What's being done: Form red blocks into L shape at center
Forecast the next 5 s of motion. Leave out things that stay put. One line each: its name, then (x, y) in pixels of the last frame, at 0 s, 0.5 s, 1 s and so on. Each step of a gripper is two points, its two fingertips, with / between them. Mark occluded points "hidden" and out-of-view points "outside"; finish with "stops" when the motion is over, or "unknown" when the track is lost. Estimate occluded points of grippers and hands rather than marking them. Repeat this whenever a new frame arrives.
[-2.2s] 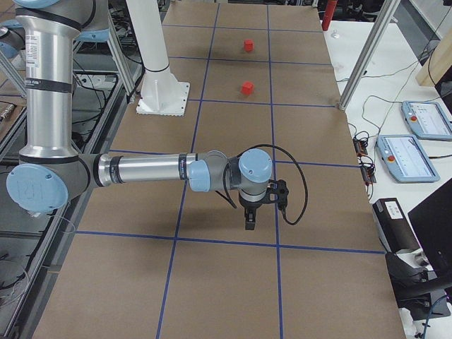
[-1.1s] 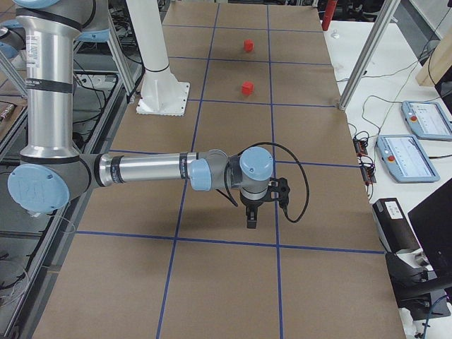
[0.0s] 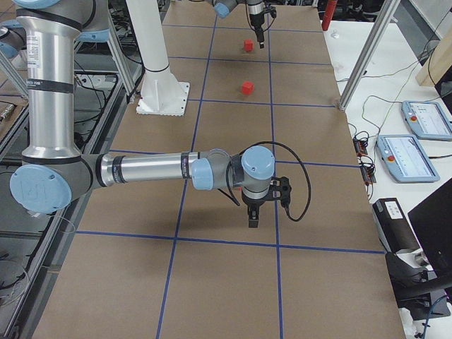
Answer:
red cube: (247, 88) (247, 88) (247, 88) (247, 88) (247, 88) (247, 88) (247, 88) (251, 91) (255, 93) (256, 95) (258, 98)
robot's left gripper: (259, 41)/(262, 47) (256, 62)/(255, 70) (258, 69)/(254, 77) (254, 76)/(250, 84) (252, 81)/(247, 88) (249, 83)/(244, 91) (249, 84)/(245, 91) (251, 85)/(248, 90) (257, 91)/(255, 96) (259, 94)/(258, 99) (259, 95)/(258, 100)

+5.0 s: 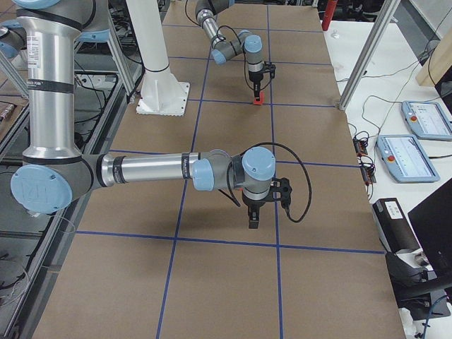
red cube: (243, 182) (243, 182) (243, 182) (243, 182) (243, 182) (243, 182) (242, 182) (242, 180) (244, 174) (245, 168) (244, 151)
robot's left gripper: (259, 95)/(258, 100) (259, 95)/(258, 102) (264, 87)/(263, 96) (272, 65)/(273, 73) (270, 43)/(271, 50) (270, 41)/(271, 48) stops
robot's right gripper: (252, 199)/(252, 223) (252, 199)/(253, 223) (258, 187)/(261, 210) (258, 169)/(264, 190) (250, 162)/(258, 179) (241, 165)/(249, 181) (238, 173)/(247, 188) (236, 174)/(244, 189) (237, 174)/(243, 185) (239, 171)/(243, 180) (247, 144)/(251, 153)

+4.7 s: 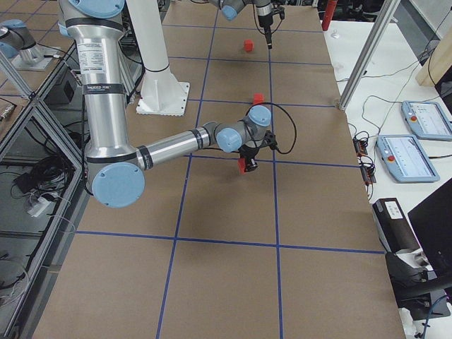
red cube: (245, 165) (244, 138) (242, 111) (242, 92) (244, 95) (245, 97) (247, 98) stops
robot's left gripper: (269, 41)/(270, 48) (270, 33)/(270, 40) (271, 20)/(270, 29) stops
robot's right gripper: (242, 161)/(246, 171) (250, 121)/(253, 129) (243, 92)/(243, 99) (240, 90)/(240, 97) (242, 91)/(242, 97) (244, 94)/(244, 101) (245, 96)/(245, 102) stops

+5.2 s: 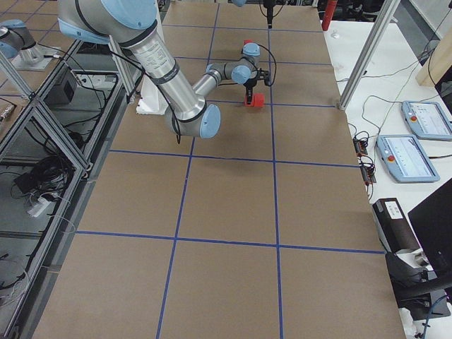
robot's left gripper: (271, 19)/(270, 28) (270, 20)/(270, 28) (270, 20)/(270, 28) (270, 20)/(270, 28) (268, 19)/(267, 27) (261, 22)/(261, 29) (253, 33)/(254, 40) (249, 37)/(250, 44) (249, 38)/(250, 46) stops
robot's right gripper: (248, 98)/(248, 104) (248, 98)/(249, 104) (249, 94)/(249, 105) (251, 88)/(251, 100) (256, 79)/(256, 90) (261, 83)/(261, 95) (261, 85)/(262, 98) (262, 87)/(262, 100) stops

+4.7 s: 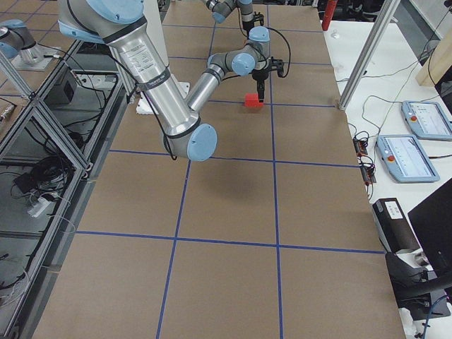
red cube: hidden (249, 42) (252, 46) (257, 51) (260, 54) hidden hidden hidden hidden hidden hidden
robot's left gripper: (250, 41)/(250, 47) (249, 39)/(250, 44) (256, 39)/(259, 44) (260, 47)/(266, 50) (257, 62)/(264, 65) (263, 76)/(271, 78) (259, 84)/(268, 85) (257, 85)/(266, 86) (255, 88)/(264, 88) stops
robot's right gripper: (260, 89)/(261, 102) (261, 88)/(262, 101) (265, 97)/(267, 110) (264, 106)/(269, 120) (262, 112)/(268, 125) stops

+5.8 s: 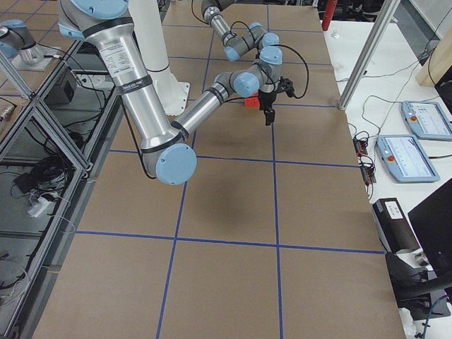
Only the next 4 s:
robot's left gripper: (254, 90)/(262, 91) (254, 90)/(262, 91) (253, 90)/(262, 91) (252, 89)/(264, 91) (253, 85)/(268, 87) (260, 73)/(275, 76) (264, 55)/(276, 61) (270, 29)/(276, 38) (272, 6)/(273, 16)
robot's right gripper: (262, 111)/(267, 125) (262, 110)/(268, 124) (262, 110)/(268, 124) (262, 110)/(268, 124) (262, 110)/(268, 124) (266, 110)/(272, 124) (271, 117)/(276, 131) (277, 126)/(282, 139) (284, 141)/(287, 157)

